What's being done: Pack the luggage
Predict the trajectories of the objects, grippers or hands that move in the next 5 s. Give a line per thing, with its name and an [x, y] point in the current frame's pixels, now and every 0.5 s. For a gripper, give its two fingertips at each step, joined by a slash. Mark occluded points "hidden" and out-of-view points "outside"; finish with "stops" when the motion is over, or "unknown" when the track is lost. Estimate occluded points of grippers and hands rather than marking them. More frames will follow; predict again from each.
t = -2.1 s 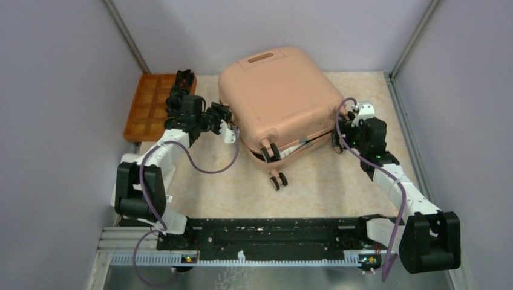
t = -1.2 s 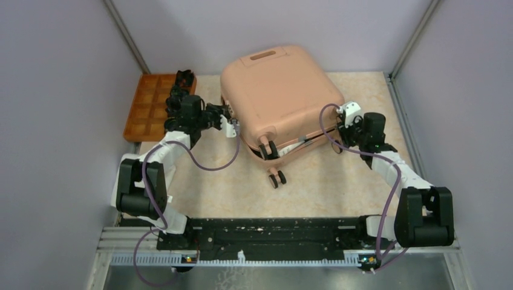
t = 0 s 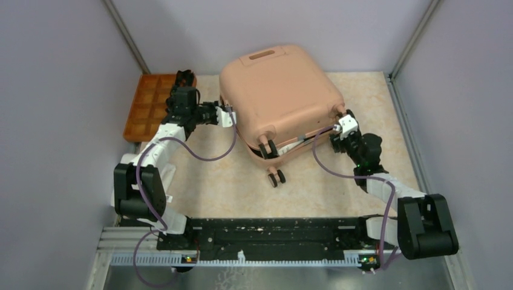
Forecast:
robot's left gripper: [227, 109]/[227, 109] [226, 110]/[226, 110] [232, 122]/[232, 122] [250, 164]/[250, 164] [253, 160]/[253, 160] [253, 160]/[253, 160] [252, 159]/[252, 159] [251, 155]/[251, 155] stops
robot's right gripper: [331, 134]/[343, 127] [332, 130]/[336, 126] [335, 127]/[336, 126] [331, 130]/[331, 130] [324, 133]/[324, 133] [332, 132]/[335, 131] [328, 136]/[347, 124] [334, 127]/[337, 125] [331, 127]/[342, 119] [336, 122]/[336, 122] [335, 124]/[336, 123]

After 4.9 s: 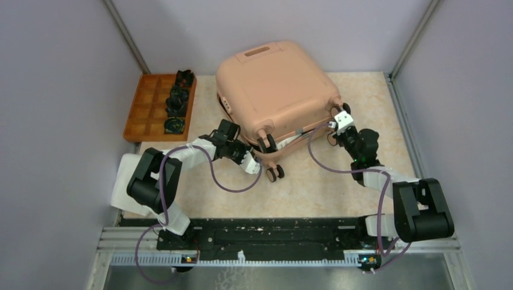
robot's left gripper: [249, 152]/[249, 152] [249, 151]/[249, 151] [246, 147]/[246, 147] [246, 147]/[246, 147] [247, 144]/[247, 144] [252, 143]/[252, 143] [252, 143]/[252, 143] [252, 142]/[252, 142] stops
robot's right gripper: [335, 124]/[336, 123] [335, 126]/[349, 118] [335, 121]/[342, 115] [335, 123]/[341, 119] [338, 119]/[338, 118] [336, 117]/[336, 117] [340, 114]/[349, 109] [339, 112]/[346, 107] [337, 116]/[343, 111] [336, 115]/[337, 114] [338, 115]/[339, 114]

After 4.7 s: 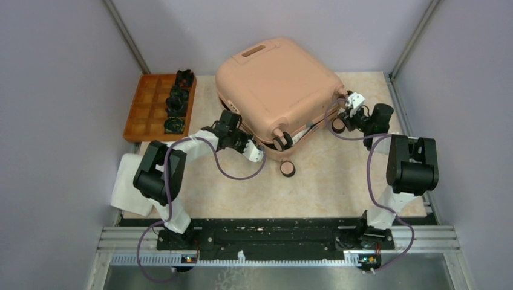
pink hard-shell suitcase: [279, 97] [279, 97] [279, 97] [279, 97] [281, 97] [286, 98] [288, 98] [288, 97] [288, 96] [291, 99] [296, 104]
robot's left gripper: [249, 140]/[249, 140] [250, 142]/[250, 142] [253, 145]/[253, 145] [253, 145]/[253, 145] [253, 145]/[253, 145] [252, 144]/[251, 145] [221, 96]/[223, 112] [220, 80]/[226, 89] [211, 61]/[227, 70] [224, 68]/[233, 74] [230, 83]/[235, 88]
robot's right gripper: [337, 115]/[338, 115] [339, 115]/[339, 114] [337, 115]/[337, 115] [326, 122]/[326, 122] [310, 135]/[310, 134] [291, 152]/[298, 146] [291, 136]/[310, 126] [307, 133]/[328, 135] [321, 136]/[338, 146] [315, 126]/[327, 137] [302, 130]/[311, 139]

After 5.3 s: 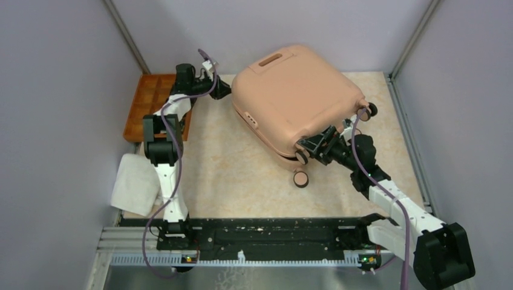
robot's left gripper: [232, 87]/[235, 91] [240, 84]/[242, 88] [247, 89]/[248, 94] [231, 85]/[233, 90] [225, 87]/[229, 91] [226, 88]/[229, 91] [231, 92]/[235, 96] [258, 125]/[259, 131] [256, 126]/[257, 132] [250, 144]/[249, 158] [275, 166]/[274, 167]
robot's right gripper: [298, 141]/[306, 149] [306, 129]/[312, 137] [315, 139]/[327, 148] [331, 140]/[349, 144] [330, 154]/[347, 150] [330, 148]/[341, 143] [333, 145]/[333, 145] [332, 149]/[333, 149] [332, 152]/[332, 152] stops

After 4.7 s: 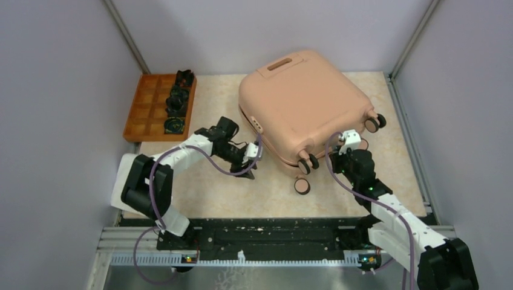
pink hard-shell suitcase: [305, 111] [306, 111] [310, 108] [314, 106] [318, 103] [318, 103] [318, 103] [316, 103] [296, 111] [284, 119] [284, 119]
robot's left gripper: [256, 168]/[254, 178] [281, 170]/[281, 170] [284, 169]/[284, 169] [287, 166]/[287, 166] [281, 146]/[281, 154] [227, 63]/[237, 71] [245, 75]/[256, 84] [249, 95]/[257, 105] [219, 93]/[226, 108] [201, 94]/[212, 106] [213, 100]/[221, 108]
robot's right gripper: [330, 154]/[331, 154] [330, 155]/[330, 155] [323, 159]/[323, 159] [313, 158]/[314, 158] [296, 160]/[316, 153] [337, 120]/[356, 133] [369, 70]/[383, 88] [343, 61]/[352, 77] [297, 56]/[304, 67] [350, 44]/[362, 59] [335, 138]/[345, 153]

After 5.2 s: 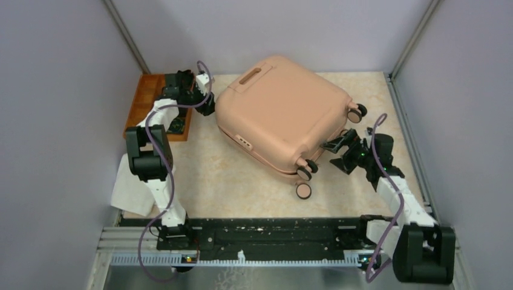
pink hard-shell suitcase: [284, 119] [265, 97] [266, 93] [271, 92] [273, 92] [273, 92] [273, 91] [275, 88] [279, 84] stops
robot's left gripper: [214, 101]/[221, 109] [197, 100]/[206, 106] [207, 104]/[215, 108] [209, 102]/[218, 114] [250, 129]/[246, 150] [269, 123]/[264, 138] [273, 112]/[269, 125] [277, 107]/[273, 121] [282, 100]/[279, 116] [283, 97]/[280, 113] [284, 96]/[281, 113]
robot's right gripper: [321, 145]/[330, 160] [305, 107]/[316, 121] [319, 108]/[336, 113] [321, 115]/[337, 115] [317, 116]/[326, 123] [318, 109]/[320, 119] [318, 107]/[318, 116] [325, 95]/[325, 99] [361, 103]/[377, 110] [357, 101]/[369, 116] [347, 92]/[347, 111]

